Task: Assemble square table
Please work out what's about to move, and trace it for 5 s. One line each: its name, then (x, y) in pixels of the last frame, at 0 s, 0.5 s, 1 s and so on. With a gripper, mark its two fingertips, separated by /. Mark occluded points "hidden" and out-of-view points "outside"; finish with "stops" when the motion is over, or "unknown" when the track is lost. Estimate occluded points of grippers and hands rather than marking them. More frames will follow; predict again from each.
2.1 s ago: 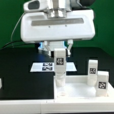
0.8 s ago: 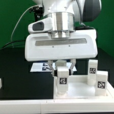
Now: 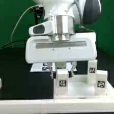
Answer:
white table leg with tags: (63, 83) (62, 83) (62, 83) (62, 83) (62, 83) (63, 83) (64, 84) (65, 84) (65, 84) (63, 84) (63, 84)
gripper: (57, 78)/(68, 77) (53, 78)/(76, 75) (50, 79)/(73, 76) (57, 77)/(67, 77) (59, 77)/(66, 78) (59, 76)/(64, 79) (56, 76)/(76, 77) (55, 79)/(79, 76) (60, 78)/(71, 77) (60, 78)/(66, 80) (59, 78)/(66, 80)

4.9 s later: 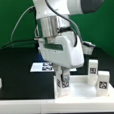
gripper: (60, 78)/(65, 80) (55, 79)/(75, 80) (56, 81)/(79, 78) (60, 80)/(70, 79) (60, 80)/(68, 82) (63, 79)/(71, 82) (54, 80)/(75, 80) (53, 82)/(75, 80) (58, 81)/(68, 81) (59, 80)/(64, 82) (60, 79)/(64, 82)

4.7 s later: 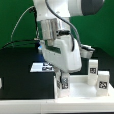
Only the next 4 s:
gripper: (60, 80)/(64, 82) (57, 78)/(68, 82) (53, 79)/(74, 81) (56, 83)/(77, 81) (59, 82)/(70, 82) (61, 81)/(66, 83) (62, 80)/(65, 84) (65, 80)/(62, 84) (67, 77)/(61, 84)

